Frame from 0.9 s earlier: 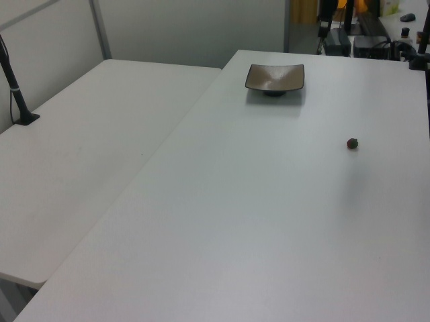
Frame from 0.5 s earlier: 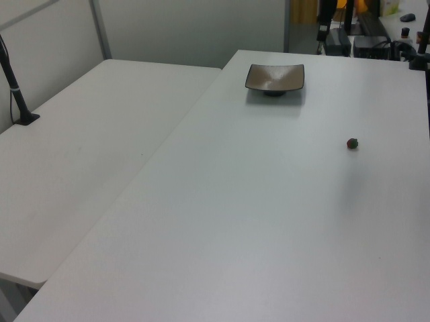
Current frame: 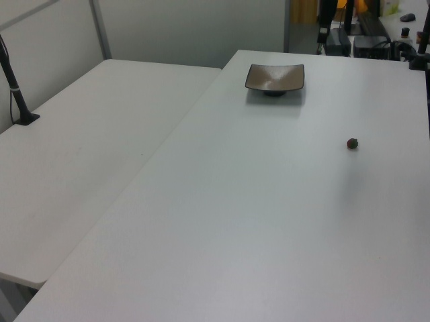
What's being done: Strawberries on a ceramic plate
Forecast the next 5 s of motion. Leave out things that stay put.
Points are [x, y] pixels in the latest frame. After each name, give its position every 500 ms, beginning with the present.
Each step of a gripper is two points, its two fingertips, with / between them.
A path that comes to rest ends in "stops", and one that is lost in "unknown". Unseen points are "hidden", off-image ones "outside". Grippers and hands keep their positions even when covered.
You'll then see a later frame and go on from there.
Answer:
red strawberry: [352, 144] [352, 144] [352, 144] [352, 144] [352, 144] [352, 144] [352, 143] [350, 141] [344, 122] [335, 95] [323, 63]
gripper: [325, 36]/[322, 44] [327, 48]/[332, 58] [339, 65]/[349, 74] [346, 89]/[357, 99] [351, 111]/[362, 123] [350, 120]/[361, 133] [348, 131]/[359, 144] [350, 141]/[355, 146] [347, 134]/[351, 139] [336, 96]/[340, 101] [323, 59]/[326, 64]

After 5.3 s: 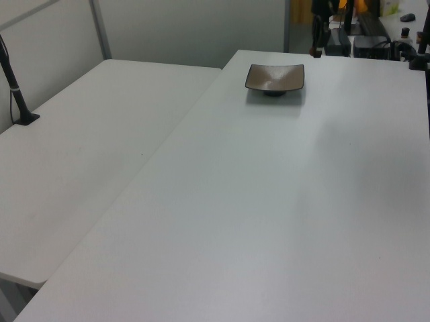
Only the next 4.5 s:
red strawberry: [314, 52] [299, 52] [283, 54] [273, 61] [275, 72] [277, 77] [276, 80] [274, 81] stops
gripper: [315, 52]/[316, 57] [298, 51]/[298, 57] [281, 48]/[280, 55] [272, 62]/[272, 70] [276, 72]/[275, 80] [276, 70]/[275, 81] [277, 58]/[275, 78] [285, 36]/[280, 54] [304, 28]/[297, 41] [322, 33]/[315, 43]

